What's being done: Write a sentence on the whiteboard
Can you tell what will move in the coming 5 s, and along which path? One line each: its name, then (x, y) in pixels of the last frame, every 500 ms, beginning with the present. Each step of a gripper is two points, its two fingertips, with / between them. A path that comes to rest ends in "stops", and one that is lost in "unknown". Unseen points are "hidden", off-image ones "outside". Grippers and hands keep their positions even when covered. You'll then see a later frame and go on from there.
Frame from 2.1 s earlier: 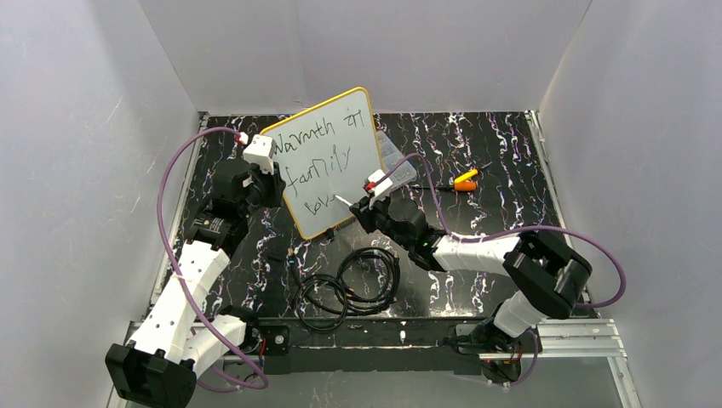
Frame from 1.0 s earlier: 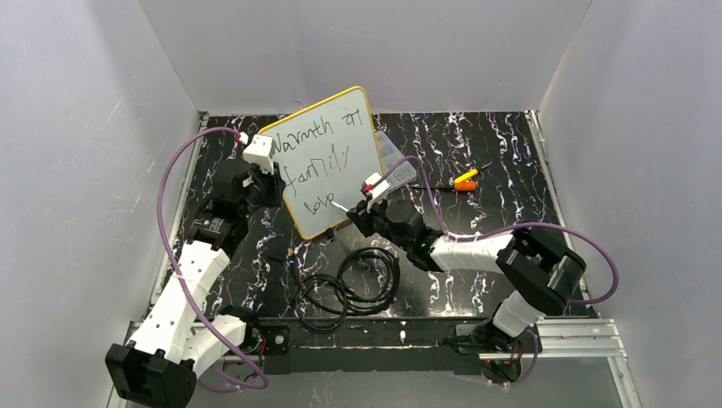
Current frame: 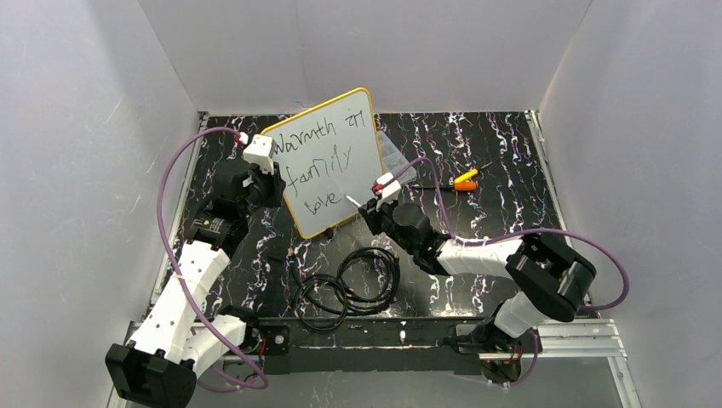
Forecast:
white marker pen: (359, 205) (359, 205) (360, 205) (370, 202) (396, 206) (408, 211) (409, 213) (411, 217) (409, 220) (399, 226) (390, 234)
robot's left gripper: (279, 181)/(284, 182) (279, 181)/(284, 182) (279, 181)/(285, 182) (276, 193)/(289, 195) (265, 255)/(284, 243) (270, 269)/(283, 254) (271, 255)/(279, 245) (273, 251)/(275, 249) (274, 249)/(276, 247) (293, 246)/(295, 246) (333, 266)/(335, 268)
robot's right gripper: (360, 206)/(362, 205) (360, 207)/(362, 206) (361, 207)/(363, 206) (373, 204)/(375, 202) (405, 209)/(407, 207) (413, 217)/(416, 215) (416, 219)/(418, 217) (416, 223)/(418, 222) (414, 225)/(416, 224) (395, 228)/(397, 227) (392, 234)/(394, 232)

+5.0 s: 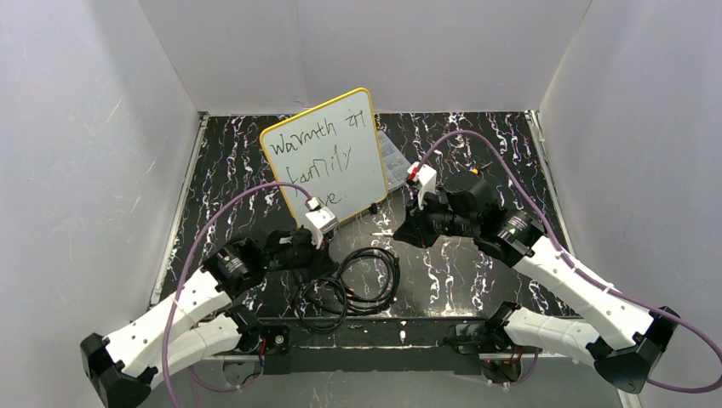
white marker pen: (389, 234) (421, 222) (434, 216) (434, 220) (432, 225) (415, 240) (393, 258) (387, 263) stops
robot's left gripper: (336, 264)/(337, 266) (365, 263)/(366, 266) (368, 272)/(370, 277) (357, 273)/(364, 283) (359, 278)/(361, 279) (361, 265)/(363, 267) (355, 273)/(356, 275) (355, 274)/(356, 277) stops
robot's right gripper: (394, 234)/(395, 232) (431, 217)/(434, 216) (434, 218)/(437, 217) (435, 218)/(438, 218) (432, 221)/(435, 220) (405, 246)/(406, 244) (396, 257)/(397, 256) (394, 260)/(395, 258) (392, 262)/(393, 260) (388, 266)/(389, 264) (382, 268)/(382, 266)

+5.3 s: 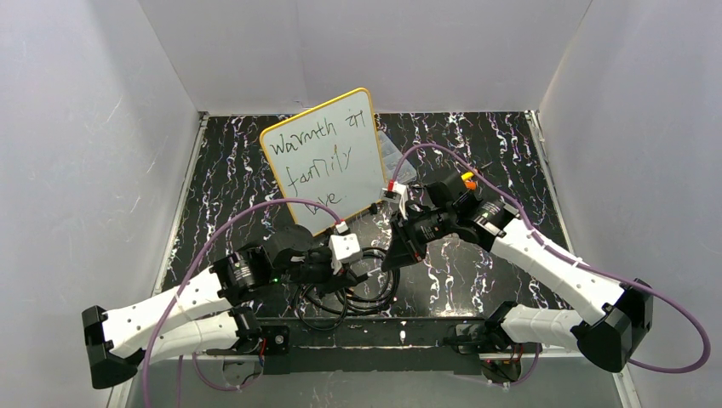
white marker pen: (381, 267) (382, 270) (382, 271) (380, 271) (378, 272) (378, 273) (376, 271) (376, 261) (383, 247) (388, 236) (383, 239)
black marker cap: (362, 275) (365, 278) (365, 278) (363, 279) (361, 280) (359, 281) (357, 276) (355, 262) (361, 244) (365, 230) (360, 234)
robot's left gripper: (357, 278)/(358, 280) (361, 280)/(362, 282) (362, 280)/(362, 282) (360, 280)/(361, 282) (359, 281)/(359, 283) (358, 280)/(358, 282) (357, 280)/(358, 282) (339, 242)/(345, 255) (330, 221)/(354, 239) (344, 215)/(363, 225) (357, 219)/(365, 223)
robot's right gripper: (380, 268)/(381, 266) (382, 270)/(383, 269) (382, 271)/(382, 269) (379, 270)/(380, 269) (377, 271)/(377, 270) (375, 272)/(376, 271) (375, 273)/(376, 272) (376, 262)/(377, 260) (390, 244)/(391, 242) (389, 236)/(389, 234) (384, 240)/(384, 238)

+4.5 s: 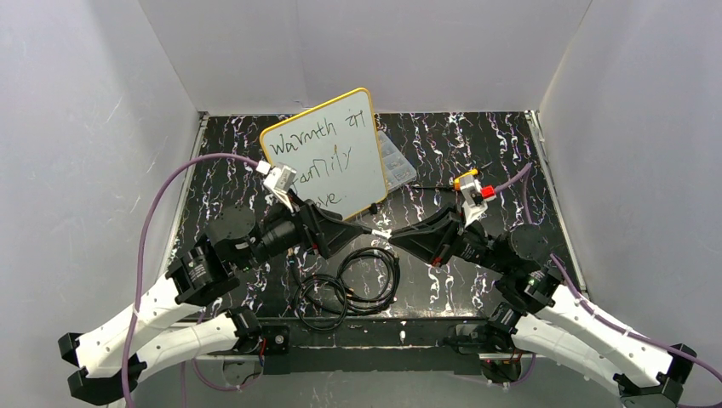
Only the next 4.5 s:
white marker pen: (388, 236) (383, 239) (381, 238) (379, 228) (379, 219) (381, 216) (399, 218) (425, 237) (442, 241) (451, 236)
black marker cap: (365, 230) (360, 234) (359, 233) (357, 222) (358, 211) (360, 206) (382, 207) (418, 222) (436, 226) (442, 222)
robot's left gripper: (343, 216)/(363, 226) (357, 219)/(365, 223) (363, 220)/(365, 220) (363, 210)/(365, 211) (366, 199)/(367, 199) (370, 190)/(371, 191) (355, 218)/(377, 225) (305, 193)/(336, 198) (240, 194)/(278, 190) (200, 210)/(240, 198)
robot's right gripper: (389, 236)/(389, 234) (384, 240)/(384, 238) (386, 238)/(386, 235) (379, 229)/(379, 227) (379, 220)/(380, 218) (381, 212)/(382, 210) (396, 218)/(398, 216) (424, 237)/(427, 237) (429, 229)/(459, 228) (439, 191)/(473, 187)

